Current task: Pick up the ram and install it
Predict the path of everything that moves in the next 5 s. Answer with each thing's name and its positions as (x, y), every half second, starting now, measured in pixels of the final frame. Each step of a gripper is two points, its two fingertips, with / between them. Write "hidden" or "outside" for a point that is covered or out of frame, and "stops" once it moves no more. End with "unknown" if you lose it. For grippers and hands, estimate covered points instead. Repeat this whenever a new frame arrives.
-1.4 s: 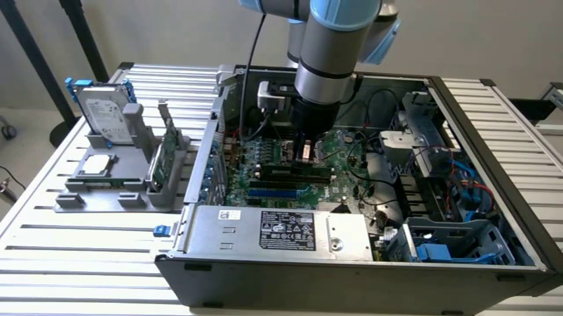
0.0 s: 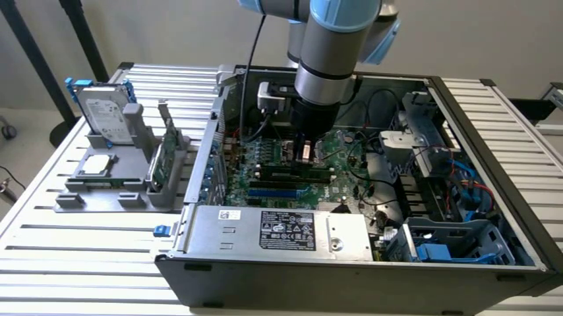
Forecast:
gripper: (296, 172)/(296, 176) (296, 169)/(296, 173) (297, 164)/(297, 168) stops

